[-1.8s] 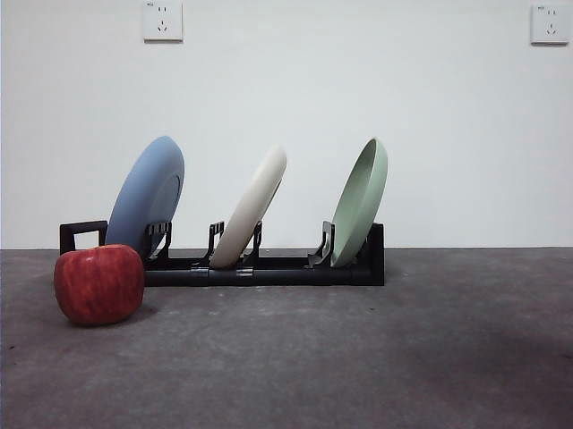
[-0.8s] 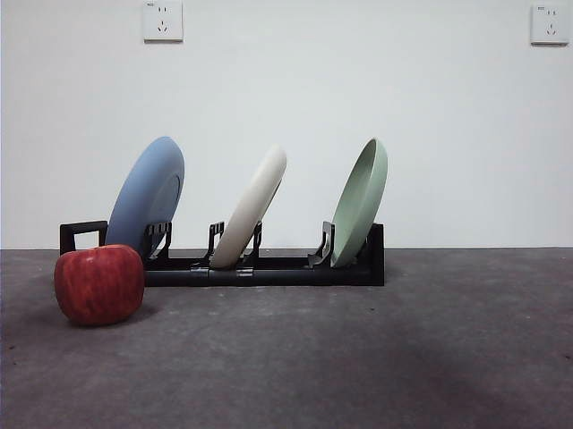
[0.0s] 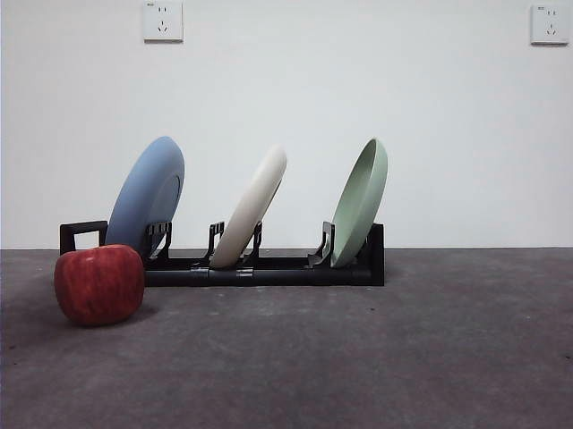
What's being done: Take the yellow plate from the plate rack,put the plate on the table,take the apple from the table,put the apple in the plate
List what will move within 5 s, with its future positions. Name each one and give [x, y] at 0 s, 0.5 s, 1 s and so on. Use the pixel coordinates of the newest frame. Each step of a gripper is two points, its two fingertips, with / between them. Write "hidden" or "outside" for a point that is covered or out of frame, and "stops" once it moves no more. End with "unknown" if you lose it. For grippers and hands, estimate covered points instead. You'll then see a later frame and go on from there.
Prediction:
pale yellow plate: [248, 206] [248, 206] [248, 206] [248, 206] [248, 206] [249, 206] [249, 198] [244, 93] [244, 34] [261, 191] [277, 317]
left gripper: outside outside outside [207, 66]/[259, 51] [243, 160]/[291, 147] [262, 172]/[287, 168] [267, 158]/[278, 158] [256, 40]/[264, 40] outside outside [294, 359]/[289, 343]

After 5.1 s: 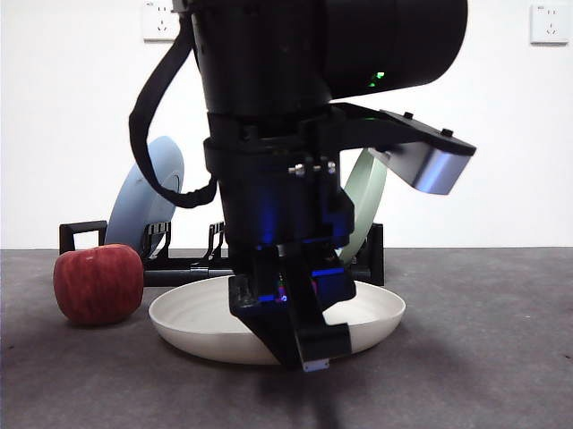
red apple: [99, 284] [99, 284] [99, 284] [99, 284] [99, 284] [99, 284] [99, 284] [104, 284] [132, 151] [267, 67] [301, 176]
left gripper: [295, 368]/[290, 350] [295, 290]/[286, 277] outside outside outside outside outside outside outside outside outside
right gripper: outside outside outside [373, 1]/[425, 35] [185, 25]/[259, 99] [72, 159]/[157, 193] [54, 260]/[147, 270] [58, 291]/[142, 286] [87, 153]/[168, 160] [230, 69]/[299, 82] [262, 187]/[329, 185]

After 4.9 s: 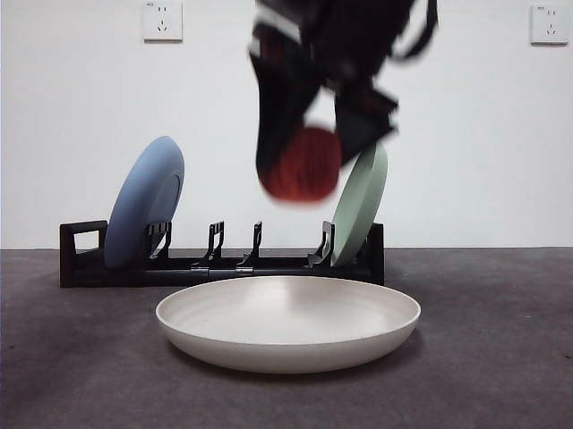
red apple: [300, 164] [308, 264] [310, 282] [312, 292] [306, 287] stops
right gripper: [261, 174]/[328, 173] [268, 273]/[336, 269] [269, 291]/[339, 286] [270, 302]/[344, 297] [263, 297]/[347, 300] [307, 147]/[393, 167] outside outside outside outside outside

